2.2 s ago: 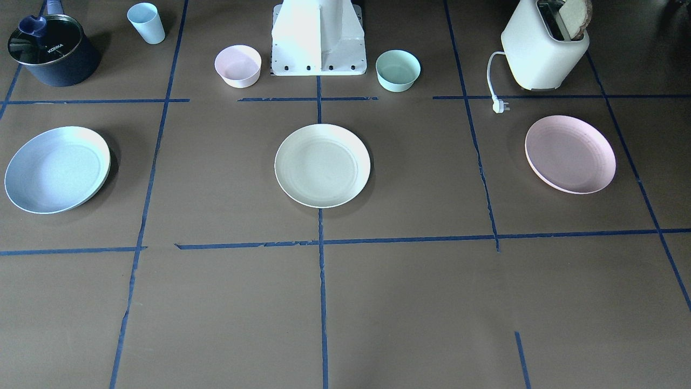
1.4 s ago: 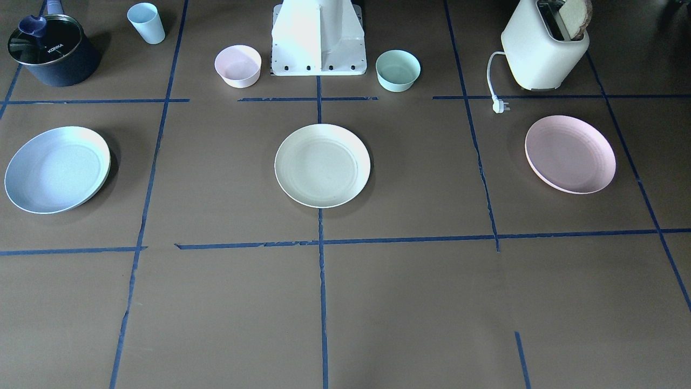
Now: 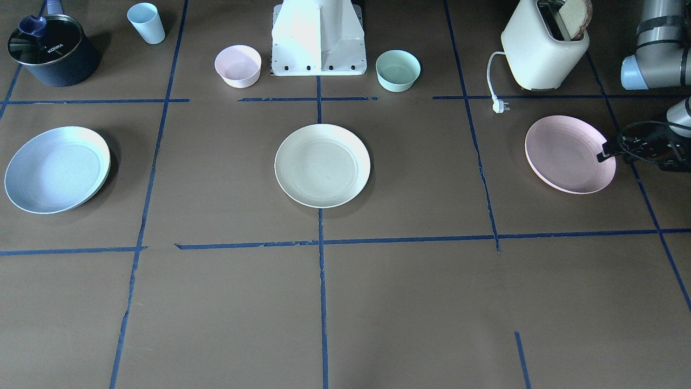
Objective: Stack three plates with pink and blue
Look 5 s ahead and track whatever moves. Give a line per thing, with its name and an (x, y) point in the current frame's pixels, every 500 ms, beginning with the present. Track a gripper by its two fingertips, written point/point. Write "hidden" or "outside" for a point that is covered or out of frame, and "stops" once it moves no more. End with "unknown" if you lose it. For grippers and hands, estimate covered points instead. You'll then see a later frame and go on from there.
pink plate: (570, 155) (550, 158) (474, 159) (377, 159) (338, 158) (320, 161) stops
light blue plate: (57, 170) (57, 170) (57, 170) (57, 170) (57, 170) (57, 170) (57, 170) (57, 170) (86, 172) (130, 173) (242, 165)
robot's left gripper: (625, 162)/(597, 160) (595, 161)/(590, 161) (539, 175)/(537, 174) (412, 170)/(410, 170) (367, 165)/(366, 164) (378, 168)/(359, 158) (407, 168)/(375, 153) (407, 167)/(376, 152) stops
robot's right gripper: outside outside outside outside outside outside (2, 183)/outside (21, 193)/outside (24, 189)/(14, 191) (84, 186)/(82, 186) (230, 178)/(228, 178)

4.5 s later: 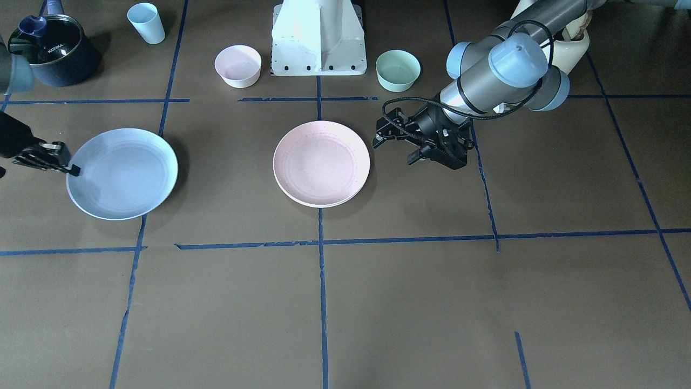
light blue plate: (122, 174) (234, 166) (311, 160) (315, 160) stops
robot's left gripper: (405, 162)/(373, 146) (408, 162)/(376, 146) (412, 164)/(380, 148) (423, 168)/(391, 153) (536, 179)/(504, 166) (683, 163)/(645, 151) outside outside stops
robot's right gripper: (75, 186)/(73, 187) (222, 179)/(220, 179) (276, 163)/(274, 164) (270, 164)/(252, 166) (122, 182)/(88, 189) outside outside outside outside outside outside

